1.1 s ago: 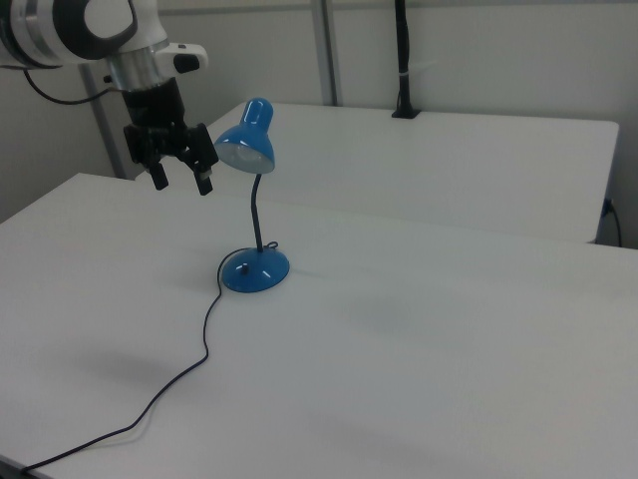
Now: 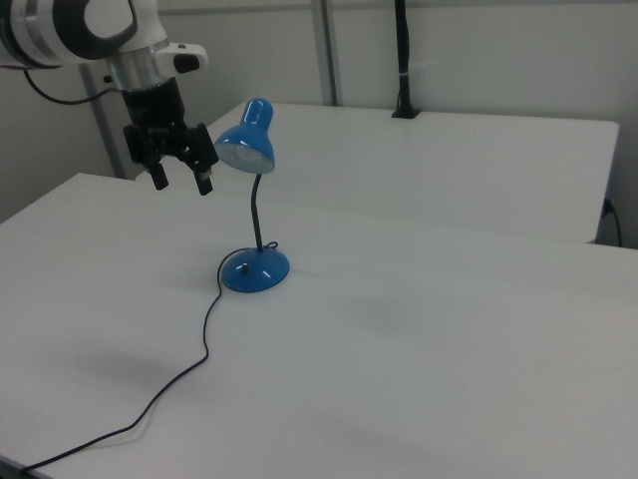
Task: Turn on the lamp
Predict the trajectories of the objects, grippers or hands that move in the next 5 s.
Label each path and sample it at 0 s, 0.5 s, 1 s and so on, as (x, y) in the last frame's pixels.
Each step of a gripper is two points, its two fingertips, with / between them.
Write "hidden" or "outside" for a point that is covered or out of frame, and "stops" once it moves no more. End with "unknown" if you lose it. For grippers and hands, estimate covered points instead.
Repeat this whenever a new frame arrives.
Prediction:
gripper: (206, 193)/(165, 188) (205, 194)/(167, 191) (188, 200)/(186, 200) (184, 216)/(184, 216) (204, 247)/(204, 247) (227, 254)/(227, 254) (237, 258)/(237, 258) (240, 262)/(239, 262) (241, 266)/(240, 266) (241, 263)/(241, 263) (242, 259)/(242, 259)

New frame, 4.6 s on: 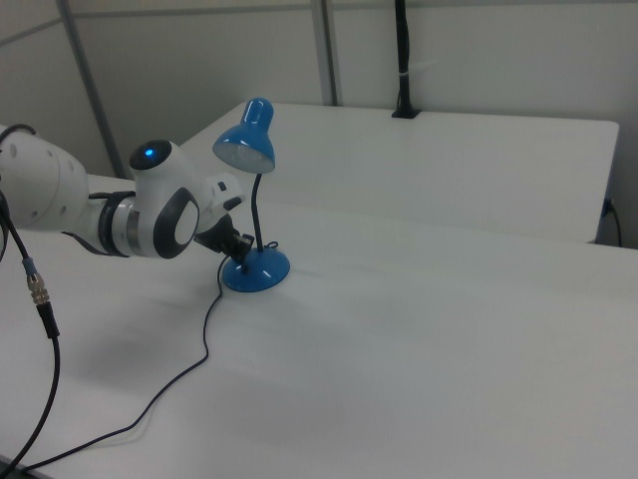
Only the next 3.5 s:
gripper: (242, 261)/(241, 261) (243, 259)/(243, 259) (244, 262)/(243, 262) (243, 263)/(243, 263) (244, 264)/(243, 264) (245, 265)/(244, 265) (243, 268)/(242, 267) (207, 262)/(206, 262)

